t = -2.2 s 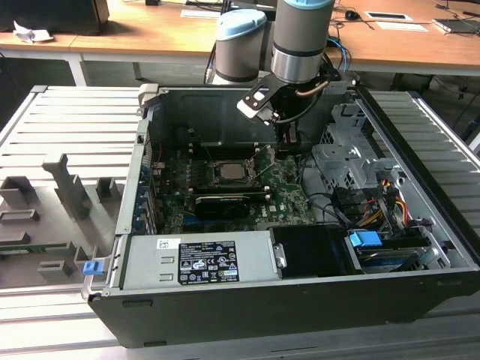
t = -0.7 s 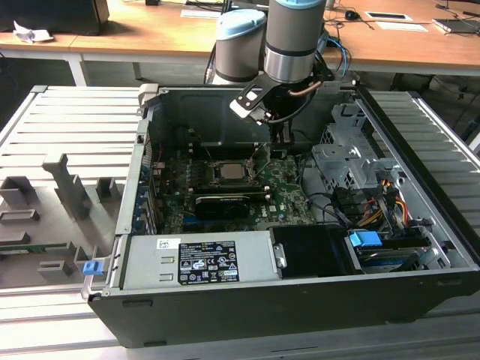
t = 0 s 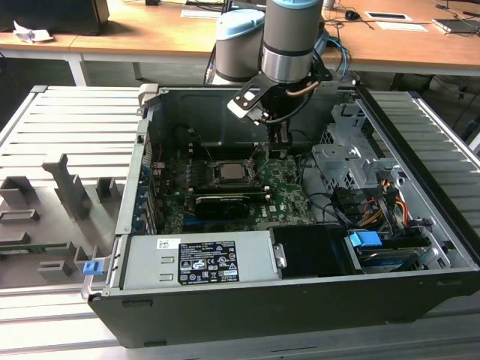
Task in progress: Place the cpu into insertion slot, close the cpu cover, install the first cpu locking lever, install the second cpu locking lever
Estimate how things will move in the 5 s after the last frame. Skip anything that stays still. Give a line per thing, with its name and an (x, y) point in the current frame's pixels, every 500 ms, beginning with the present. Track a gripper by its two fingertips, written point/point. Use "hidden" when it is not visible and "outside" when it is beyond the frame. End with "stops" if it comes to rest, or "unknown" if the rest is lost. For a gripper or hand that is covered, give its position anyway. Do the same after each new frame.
metal CPU cover: (259, 160) (258, 160) (256, 160) (254, 159) (252, 159) (241, 165) (234, 170) stops
gripper: (273, 159)/(273, 159) (272, 159)/(272, 159) (270, 159)/(270, 159) (266, 159)/(266, 159) (262, 159)/(262, 159) (257, 159)/(257, 159) (255, 161)/(255, 161) (253, 163)/(253, 163) (245, 164)/(245, 164) (242, 166)/(242, 166) (237, 166)/(237, 166)

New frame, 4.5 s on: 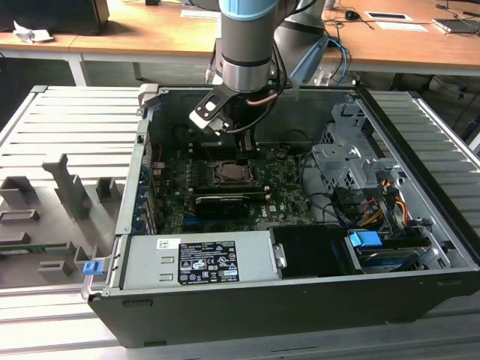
gripper: (242, 166)/(242, 166) (237, 166)/(237, 166) (234, 166)/(234, 166) (231, 167)/(231, 166) (231, 164)/(231, 164) (232, 160)/(232, 160) (232, 157)/(232, 156) stops

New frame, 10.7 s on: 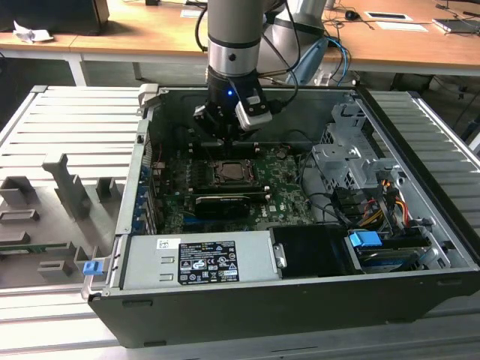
gripper: (227, 156)/(227, 156) (227, 156)/(227, 156) (220, 156)/(219, 156) (215, 153)/(214, 153) (203, 153)/(202, 153) (194, 152)/(194, 152) (193, 147)/(192, 147) (194, 146)/(193, 146) (198, 145)/(198, 145) (204, 145)/(203, 145) (206, 145)/(206, 145)

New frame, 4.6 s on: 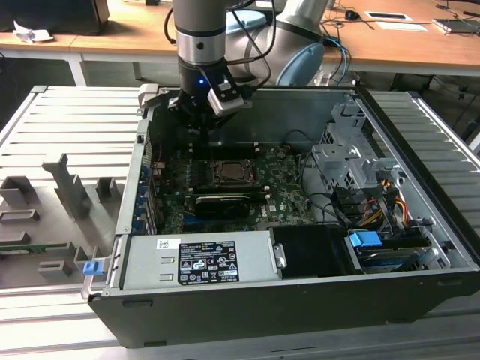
metal CPU locking lever: (211, 148) (213, 147) (213, 147) (213, 147) (214, 147) (214, 147) (215, 147) (215, 147) (220, 149) (225, 151) (229, 153)

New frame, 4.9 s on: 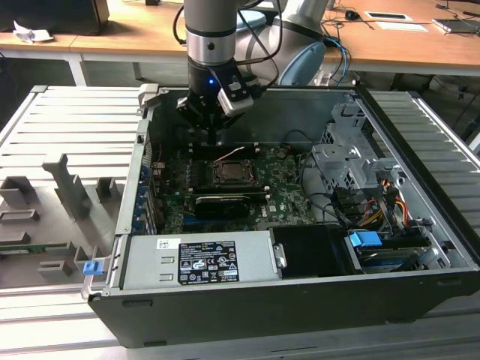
gripper: (212, 145)/(211, 145) (213, 145)/(212, 145) (214, 145)/(213, 145) (214, 145)/(214, 145) (217, 145)/(216, 145) (218, 146)/(218, 146) (219, 146)/(219, 146) (219, 146)/(219, 146) (222, 146)/(222, 146) (223, 148)/(223, 148) (227, 150)/(227, 150)

